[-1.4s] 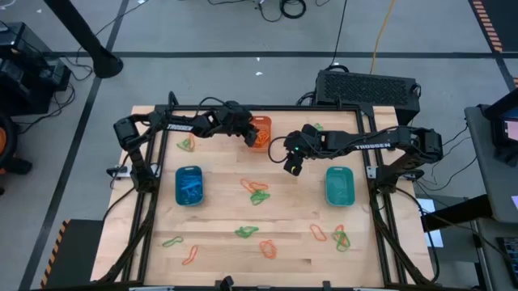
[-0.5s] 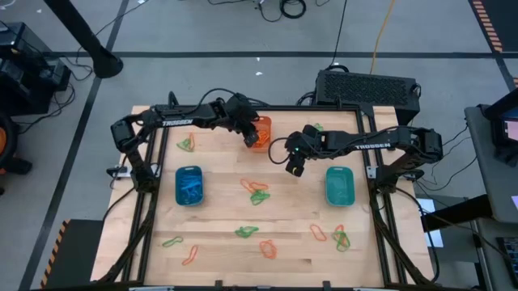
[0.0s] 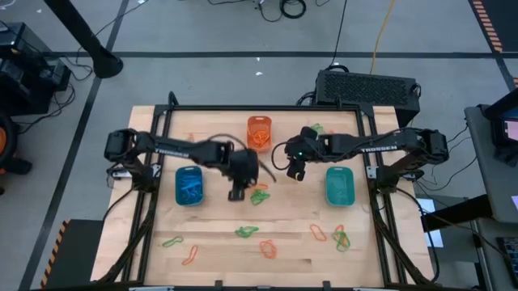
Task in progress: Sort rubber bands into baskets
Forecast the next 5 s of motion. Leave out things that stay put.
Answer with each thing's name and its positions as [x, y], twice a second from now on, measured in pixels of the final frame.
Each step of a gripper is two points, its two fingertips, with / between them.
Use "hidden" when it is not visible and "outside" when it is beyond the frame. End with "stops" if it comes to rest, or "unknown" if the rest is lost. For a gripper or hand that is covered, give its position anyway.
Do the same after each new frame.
robot's left gripper: [250, 183]/[250, 188] [225, 226]/[225, 232] [259, 232]/[257, 239] [271, 240]/[269, 246] [273, 235]/[271, 240] [272, 235]/[270, 241] [275, 238]/[273, 244] [270, 236]/[269, 241] [268, 233]/[267, 239] [269, 236]/[269, 237] [270, 226]/[270, 226]
robot's right gripper: [288, 158]/[291, 150] [279, 177]/[279, 168] [287, 188]/[288, 179] [290, 203]/[290, 193] stops

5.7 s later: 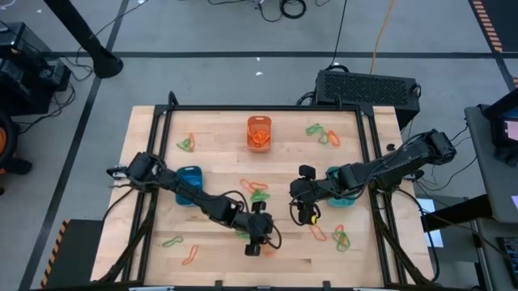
orange rubber band: [269, 250] [269, 250] [268, 249] hidden hidden [262, 136] stops
robot's left gripper: [272, 229]/[271, 239] [269, 232]/[269, 243] [266, 232]/[265, 242] [266, 233]/[266, 233] [268, 198]/[268, 198] [262, 141]/[262, 141] [258, 122]/[258, 122] [259, 123]/[259, 123] [258, 120]/[260, 125] [222, 121]/[224, 127] [218, 149]/[219, 154]
robot's right gripper: [290, 203]/[290, 193] [290, 203]/[290, 194] [290, 203]/[290, 194] [290, 203]/[290, 193] [289, 197]/[289, 186] [280, 179]/[281, 169] [271, 151]/[271, 145] [275, 137]/[275, 137] [271, 151]/[271, 150] [273, 152]/[273, 152] [274, 154]/[274, 153]

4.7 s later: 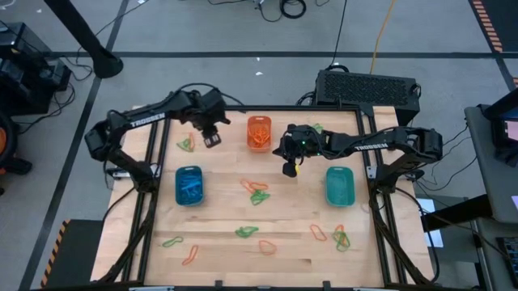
orange rubber band: [248, 186] [248, 186] [248, 186] [248, 185] [251, 181] hidden [259, 136] stops
robot's left gripper: [211, 126]/[213, 132] [236, 165]/[235, 171] [251, 177]/[249, 184] [249, 180]/[247, 186] [249, 174]/[249, 174] [256, 139]/[256, 139] [257, 127]/[257, 127] [261, 128]/[262, 130] [257, 122]/[259, 128] [248, 126]/[251, 132] [250, 141]/[252, 148]
robot's right gripper: [273, 152]/[273, 152] [274, 153]/[274, 153] [273, 153]/[273, 153] [273, 155]/[274, 155] [274, 155]/[274, 155] [274, 155]/[274, 155] [280, 141]/[280, 141] [285, 144]/[285, 143] [288, 143]/[288, 143] [294, 147]/[295, 147] [320, 161]/[320, 161]

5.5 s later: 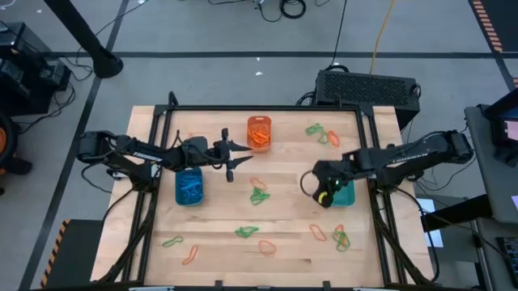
orange rubber band: [318, 233] hidden hidden hidden hidden hidden hidden hidden hidden hidden [261, 134]
robot's left gripper: [252, 150]/[253, 157] [253, 152]/[253, 159] [253, 152]/[253, 159] [253, 152]/[253, 159] [253, 153]/[254, 160] [271, 173]/[270, 178] [280, 178]/[279, 182] [281, 172]/[281, 178] [280, 176]/[280, 176] [272, 148]/[272, 148] [257, 128]/[257, 128]
robot's right gripper: [318, 193]/[318, 193] [321, 223]/[321, 222] [317, 233]/[319, 227] [316, 231]/[316, 230] [307, 224]/[307, 224] [289, 186]/[289, 186] [285, 170]/[285, 170] [284, 172]/[284, 172] [284, 173]/[284, 172] [299, 160]/[300, 154] [313, 143]/[316, 138]

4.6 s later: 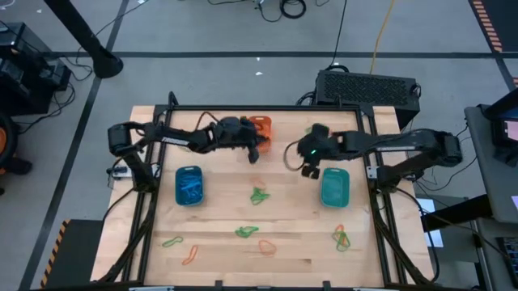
robot's left gripper: [268, 139]/[268, 139] [259, 129]/[259, 129] [262, 126]/[262, 126] [260, 126]/[262, 128] [259, 124]/[263, 128] [258, 120]/[262, 124] [257, 125]/[261, 129] [261, 128]/[264, 133] [263, 144]/[265, 150] stops
robot's right gripper: [301, 154]/[303, 148] [313, 144]/[316, 139] [312, 146]/[315, 141] [312, 146]/[315, 141] [313, 147]/[315, 141] [311, 150]/[314, 145] [311, 150]/[314, 145] [318, 137]/[322, 133] [330, 131]/[333, 130] stops

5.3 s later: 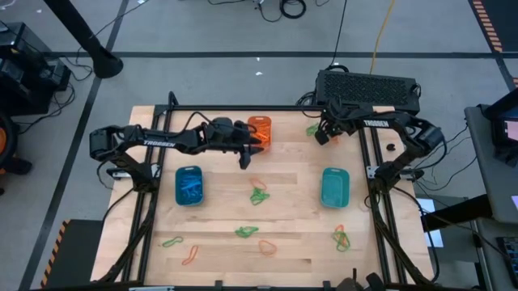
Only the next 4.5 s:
orange rubber band: [333, 138] hidden hidden hidden [286, 152] [284, 150] stops
robot's left gripper: [262, 142]/[264, 149] [263, 142]/[265, 149] [277, 148]/[279, 153] [280, 149]/[281, 154] [281, 149]/[282, 154] [281, 153]/[282, 158] [282, 153]/[282, 158] [282, 157]/[283, 162] [282, 159]/[282, 160] [276, 144]/[276, 144]
robot's right gripper: [330, 130]/[330, 130] [327, 126]/[327, 126] [297, 133]/[297, 133] [287, 145]/[287, 145] [286, 146]/[286, 146] [284, 147]/[284, 147] [283, 149]/[283, 149] [282, 151]/[282, 151] [281, 153]/[282, 153] [287, 152]/[289, 146]

